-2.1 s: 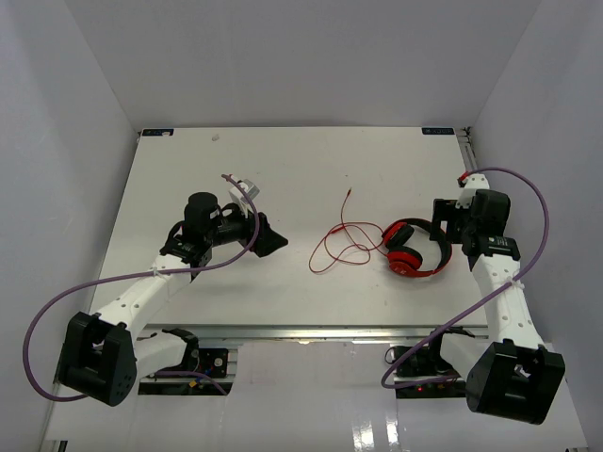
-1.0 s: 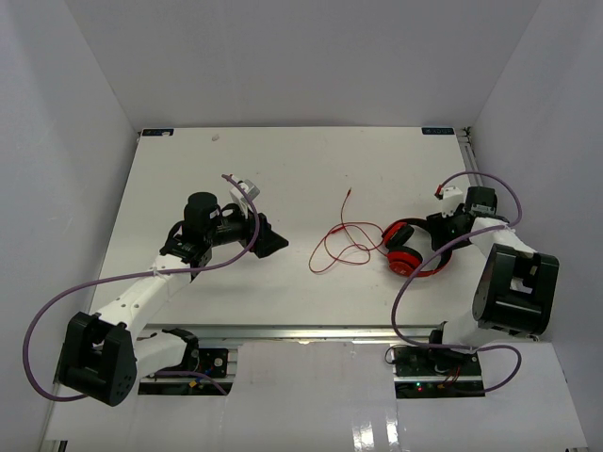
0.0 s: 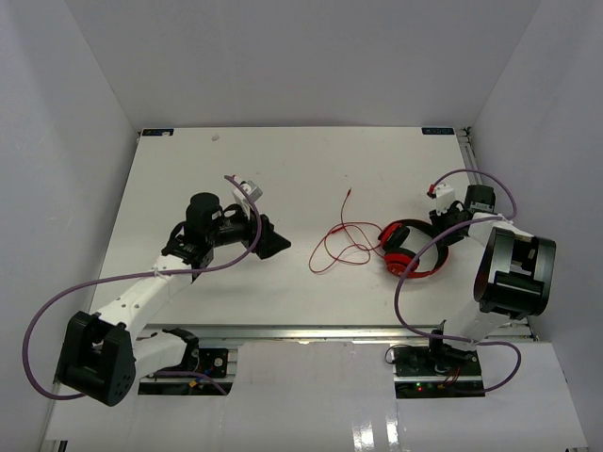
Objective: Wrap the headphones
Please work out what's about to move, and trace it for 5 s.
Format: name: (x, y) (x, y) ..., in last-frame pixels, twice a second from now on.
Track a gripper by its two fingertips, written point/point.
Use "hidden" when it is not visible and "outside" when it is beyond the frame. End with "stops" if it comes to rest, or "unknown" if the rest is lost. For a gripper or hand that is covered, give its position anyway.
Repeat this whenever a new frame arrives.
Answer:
red and black headphones: (413, 249) (407, 241) (399, 221) (397, 219) (396, 212) (396, 205) stops
robot's left gripper: (275, 227)/(291, 243) (303, 253)/(318, 278) (311, 235)/(325, 267) (306, 233)/(323, 263) (306, 244)/(321, 269) (299, 258)/(313, 285) (304, 262)/(318, 289) (327, 267)/(333, 281) (331, 282)/(333, 285) (329, 277)/(336, 290) (339, 274)/(344, 285)
robot's right gripper: (433, 238)/(436, 237) (433, 225)/(436, 224) (425, 202)/(427, 201) (421, 196)/(423, 195) (419, 190)/(421, 189) stops

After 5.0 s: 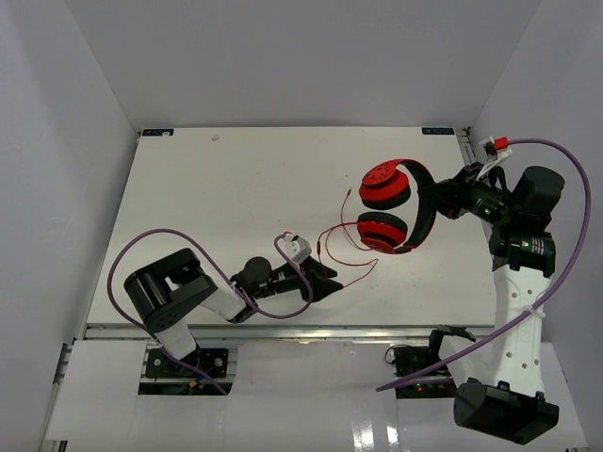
red and black headphones: (396, 206) (395, 210) (391, 229) (384, 241) (365, 258) (354, 265) (351, 266) (352, 264) (357, 254) (365, 218) (374, 186)
red headphone cable: (346, 243) (338, 238) (330, 232) (326, 223) (335, 230) (339, 232) (341, 232) (340, 234) (345, 233) (348, 227) (357, 219)
robot's left gripper: (338, 274)/(343, 285) (342, 268)/(342, 268) (321, 232)/(321, 232) (306, 185)/(306, 185) (310, 181)/(310, 181) (327, 184)/(327, 184) (333, 185)/(333, 185) (323, 208)/(323, 208) (332, 214)/(335, 218) (350, 223)/(352, 227) (364, 243)/(366, 247)
robot's right gripper: (419, 188)/(421, 187) (418, 189)/(420, 188) (416, 205)/(418, 203) (405, 219)/(407, 217) (379, 232)/(381, 230) (370, 233)/(372, 231) (366, 234)/(367, 231) (365, 232)/(366, 230) (370, 218)/(371, 216) (381, 193)/(382, 191) (395, 174)/(397, 174)

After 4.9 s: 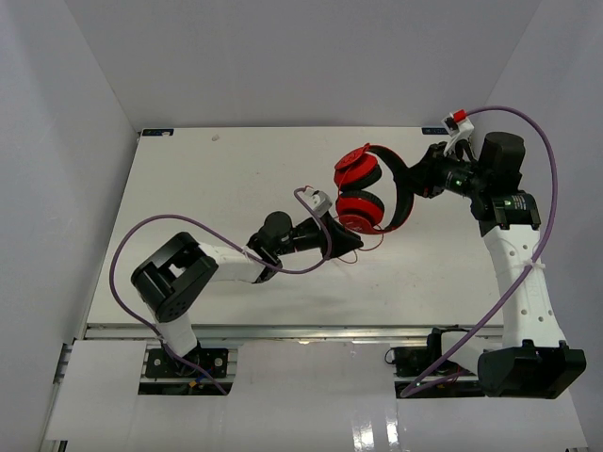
red and black headphones: (373, 189) (380, 172) (381, 167) (381, 167) (381, 167) (382, 167) (386, 170) (387, 181) (385, 203) (382, 212) (378, 217)
red headphone cable: (356, 220) (361, 214) (363, 210) (362, 209) (362, 207) (361, 207) (365, 219) (368, 228) (368, 225) (368, 228) (366, 230)
robot's left gripper: (362, 239)/(364, 244) (373, 257)/(375, 261) (377, 249)/(382, 255) (372, 227)/(383, 236) (377, 226)/(390, 239) (392, 236)/(393, 236) (384, 275)/(384, 275) (386, 300)/(386, 300) (375, 266)/(375, 266) (359, 231)/(359, 231) (347, 204)/(347, 205)
robot's right gripper: (394, 176)/(396, 175) (407, 167)/(409, 167) (408, 164)/(410, 164) (407, 164)/(409, 164) (407, 164)/(409, 164) (407, 164)/(409, 164) (418, 162)/(420, 163) (421, 183)/(424, 183) (423, 196)/(426, 196) (417, 197)/(419, 196) (406, 204)/(409, 203)

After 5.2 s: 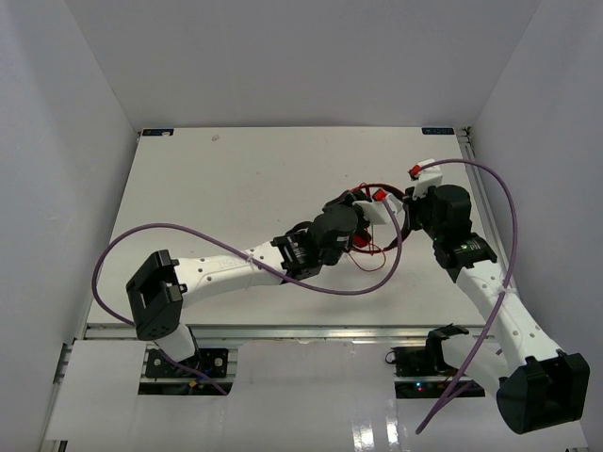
red and black headphones: (376, 218) (366, 231) (363, 234) (361, 230) (360, 221) (362, 216) (366, 212) (379, 195) (389, 181) (385, 202) (378, 214)
red headphone cable: (365, 231) (349, 235) (346, 234) (346, 230) (346, 225) (348, 223) (351, 223) (362, 214) (372, 213) (368, 223) (368, 218)
robot's left gripper: (347, 190)/(352, 195) (334, 171)/(344, 181) (316, 184)/(328, 196) (315, 202)/(332, 221) (342, 208)/(356, 223) (357, 222)/(368, 231) (376, 260)/(376, 260) (355, 269)/(355, 269) (368, 288)/(368, 288) (371, 279)/(371, 279) (349, 226)/(349, 226)
robot's right gripper: (404, 204)/(406, 203) (395, 212)/(398, 211) (386, 220)/(388, 219) (389, 203)/(391, 202) (385, 199)/(387, 198) (386, 196)/(388, 195) (391, 192)/(393, 191) (407, 185)/(410, 184) (426, 182)/(429, 183) (421, 197)/(423, 197) (408, 203)/(410, 202)

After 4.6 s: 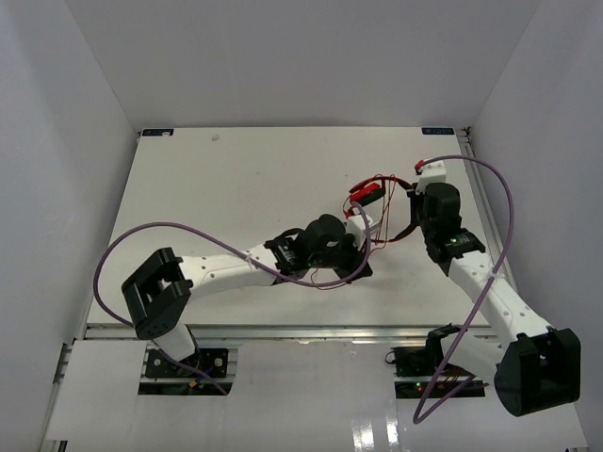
red and black headphones: (383, 209) (377, 216) (365, 212) (360, 220) (358, 225) (355, 236) (350, 245) (348, 247) (346, 244) (345, 243) (345, 238)
red headphone cable: (367, 226) (368, 217) (358, 212) (355, 220) (352, 225) (349, 236) (346, 243) (344, 244) (342, 242) (340, 240) (340, 236)
robot's left gripper: (371, 272)/(371, 272) (345, 222)/(345, 222) (339, 195)/(342, 198) (335, 213)/(336, 213) (325, 209)/(328, 212) (319, 192)/(325, 199) (313, 184)/(321, 191) (268, 189)/(292, 200) (282, 243)/(301, 256) (306, 238)/(321, 251) (317, 240)/(328, 249)
robot's right gripper: (418, 200)/(420, 200) (407, 203)/(409, 202) (399, 204)/(401, 203) (392, 210)/(395, 210) (386, 212)/(389, 211) (381, 217)/(383, 216) (372, 220)/(374, 219) (369, 222)/(371, 220) (366, 216)/(367, 215) (364, 217)/(366, 215) (364, 212)/(366, 211)

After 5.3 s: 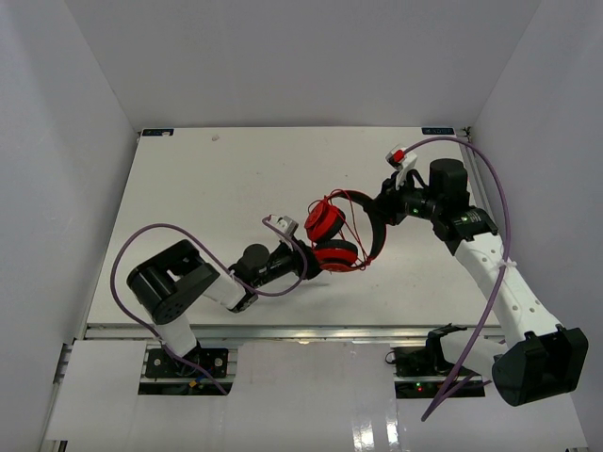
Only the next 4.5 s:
red and black headphones: (345, 231) (344, 221) (345, 209) (349, 197) (352, 211) (352, 226) (351, 230) stops
red headphone cable: (339, 230) (340, 224) (340, 217) (342, 207) (346, 219) (347, 233) (346, 236) (352, 243) stops
robot's left gripper: (325, 252)/(333, 258) (338, 258)/(338, 258) (348, 261)/(348, 261) (346, 258)/(346, 258) (351, 258)/(351, 258) (345, 267)/(345, 267) (343, 270)/(343, 270) (331, 264)/(348, 272) (307, 259)/(330, 273) (270, 255)/(295, 272)
robot's right gripper: (364, 207)/(365, 205) (365, 203)/(366, 202) (369, 194)/(371, 193) (379, 189)/(381, 189) (384, 205)/(387, 205) (381, 222)/(384, 222) (376, 224)/(384, 223) (378, 210)/(405, 206) (384, 221)/(409, 208) (401, 222)/(432, 208)

